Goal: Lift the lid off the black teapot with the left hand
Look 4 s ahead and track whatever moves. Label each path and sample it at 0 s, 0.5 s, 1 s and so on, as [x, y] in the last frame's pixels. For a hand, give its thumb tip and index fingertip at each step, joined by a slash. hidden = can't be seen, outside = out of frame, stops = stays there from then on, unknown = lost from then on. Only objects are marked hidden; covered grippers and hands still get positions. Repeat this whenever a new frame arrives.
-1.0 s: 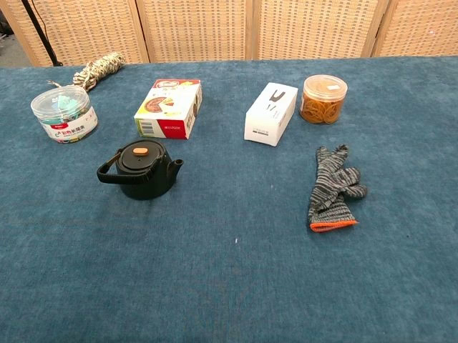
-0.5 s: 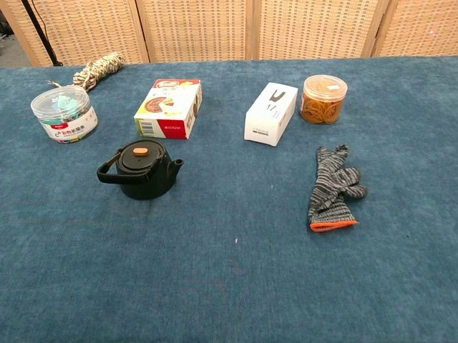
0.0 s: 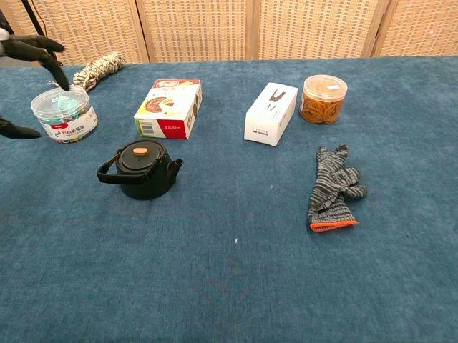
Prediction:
black teapot lid with orange knob: [141, 156] [141, 156] [141, 156] [141, 156] [141, 156] [140, 155] [126, 144] [95, 142] [81, 151]
left robot hand: [39, 134]/[67, 89] [102, 141]/[121, 119] [120, 151]/[130, 138] [128, 156]/[137, 144] [132, 160]/[140, 146] [133, 159]/[139, 146] [118, 145]/[124, 134] [87, 143]/[92, 132] [73, 152]/[77, 142]

